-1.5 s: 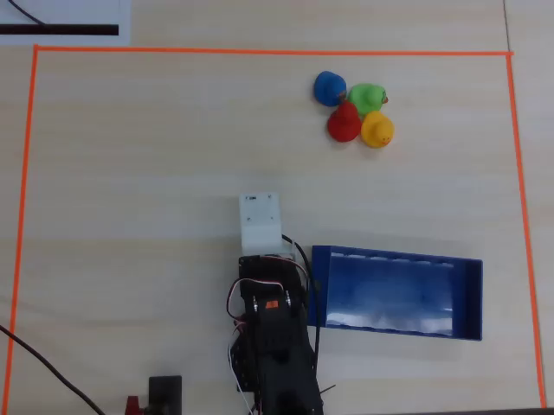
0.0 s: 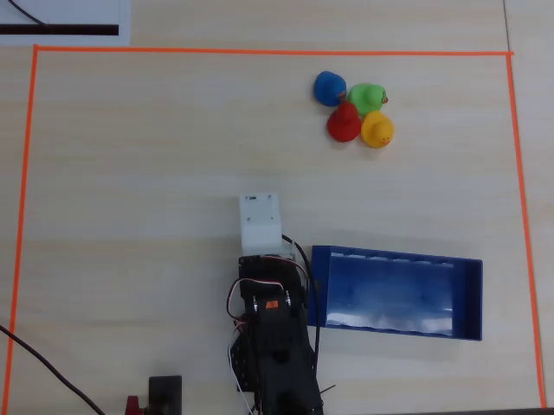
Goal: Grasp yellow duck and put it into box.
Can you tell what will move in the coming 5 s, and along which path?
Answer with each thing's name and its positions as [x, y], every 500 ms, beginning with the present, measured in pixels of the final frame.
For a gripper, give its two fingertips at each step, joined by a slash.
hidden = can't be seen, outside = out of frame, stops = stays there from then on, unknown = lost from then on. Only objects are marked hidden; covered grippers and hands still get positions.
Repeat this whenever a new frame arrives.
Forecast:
gripper: [263, 257]/[263, 257] [263, 257]/[263, 257] [263, 257]/[263, 257] [269, 231]/[269, 231] [353, 131]/[351, 129] [418, 155]/[400, 123] [403, 133]/[380, 104] [391, 136]/[367, 107] [387, 138]/[363, 110] [383, 134]/[361, 109] [383, 128]/[378, 123]

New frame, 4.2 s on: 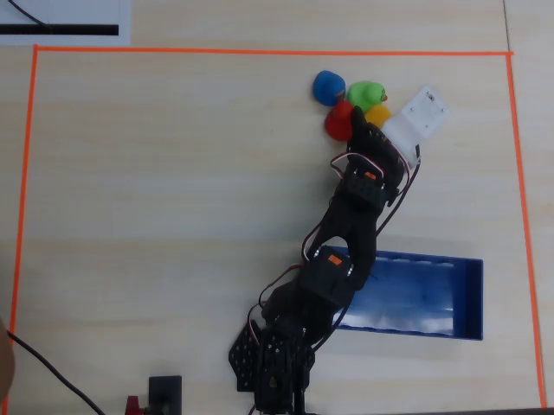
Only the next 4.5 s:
yellow duck: [377, 123] hidden hidden hidden hidden hidden [408, 279] stops
gripper: [385, 137]/[361, 109] [381, 127]/[370, 116] [391, 128]/[387, 123] [396, 162]/[392, 156] [463, 294]/[462, 286] [445, 308]/[442, 280] [467, 273]/[466, 256] [314, 168]/[314, 168] [267, 258]/[267, 258] [267, 257]/[266, 257]

